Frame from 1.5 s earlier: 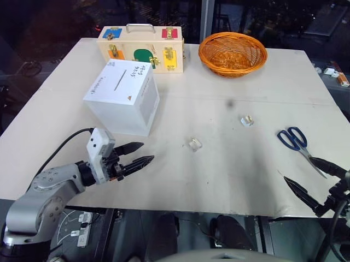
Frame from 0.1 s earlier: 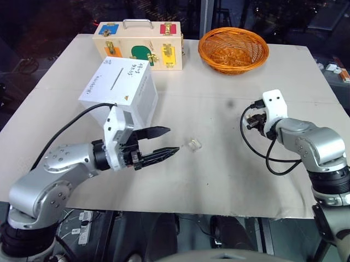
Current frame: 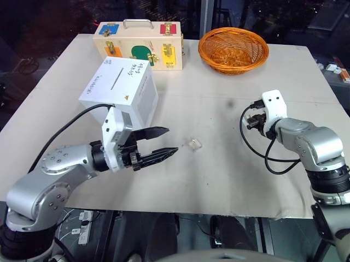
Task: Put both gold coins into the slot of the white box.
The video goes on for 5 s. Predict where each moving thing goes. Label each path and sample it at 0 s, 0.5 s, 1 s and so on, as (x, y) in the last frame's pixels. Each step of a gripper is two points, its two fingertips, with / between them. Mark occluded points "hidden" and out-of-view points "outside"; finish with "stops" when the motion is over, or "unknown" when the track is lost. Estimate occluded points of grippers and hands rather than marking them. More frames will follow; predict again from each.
gold coin: (249, 119) (249, 118) (248, 116) (232, 103) (220, 103) (217, 100) (218, 103) (218, 108) (219, 107) (219, 105) (170, 68)
left gripper: (170, 129)/(179, 148) (169, 126)/(178, 145) (169, 123)/(178, 142) (190, 103)/(194, 113) (211, 97)/(212, 105) (215, 101)/(219, 107) (217, 100)/(219, 109) (218, 98)/(218, 112) (216, 103)/(217, 109) (215, 102)/(217, 107) (169, 69)/(171, 72)
right gripper: (250, 116)/(247, 123) (249, 115)/(247, 120) (248, 114)/(247, 116) (233, 101)/(232, 103) (223, 101)/(221, 104) (220, 97)/(218, 101) (222, 100)/(219, 105) (222, 105)/(219, 110) (222, 103)/(220, 108) (222, 100)/(217, 111) (231, 84)/(217, 109)

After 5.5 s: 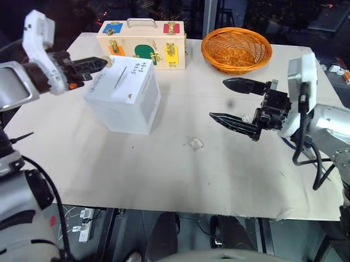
gold coin: (107, 62) (111, 76) (114, 77) hidden hidden hidden hidden hidden hidden hidden hidden
gold coin: (194, 142) (194, 142) (194, 142) (194, 142) (194, 142) (194, 142) (194, 142) hidden hidden hidden (185, 111)
left gripper: (106, 61)/(108, 63) (110, 75)/(112, 77) (115, 76)/(116, 78) (126, 72)/(127, 74) (130, 84)/(132, 90) (141, 113)/(145, 124) (149, 136)/(154, 151) (151, 136)/(156, 150) (152, 135)/(157, 150) (167, 122)/(171, 133) (182, 109)/(185, 115)
right gripper: (223, 82)/(209, 114) (220, 80)/(207, 115) (222, 74)/(209, 111) (224, 77)/(210, 113) (216, 101)/(203, 127) (205, 121)/(195, 135) (194, 138)/(188, 142) (194, 137)/(190, 140) (194, 136)/(192, 138) (191, 121)/(189, 124) (188, 107)/(185, 111)

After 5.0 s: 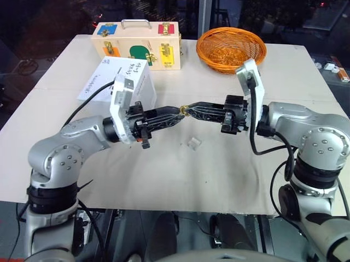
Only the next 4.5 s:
gold coin: (185, 111) (185, 114) (183, 115) (184, 115) (185, 115) (184, 110) (138, 75) (108, 65) (112, 77) hidden
left gripper: (182, 109)/(185, 115) (177, 118)/(179, 122) (177, 118)/(179, 121) (180, 115)/(184, 120) (183, 114)/(187, 118) (182, 110)/(184, 113) (138, 75)/(141, 77) (109, 65)/(111, 67) (115, 75)/(117, 77) (121, 72)/(123, 74)
right gripper: (188, 107)/(185, 111) (187, 110)/(184, 114) (185, 111)/(183, 115) (186, 111)/(183, 115) (188, 110)/(185, 114) (188, 107)/(184, 116) (216, 89)/(204, 119) (229, 79)/(217, 117) (231, 79)/(218, 117) (232, 77)/(218, 116)

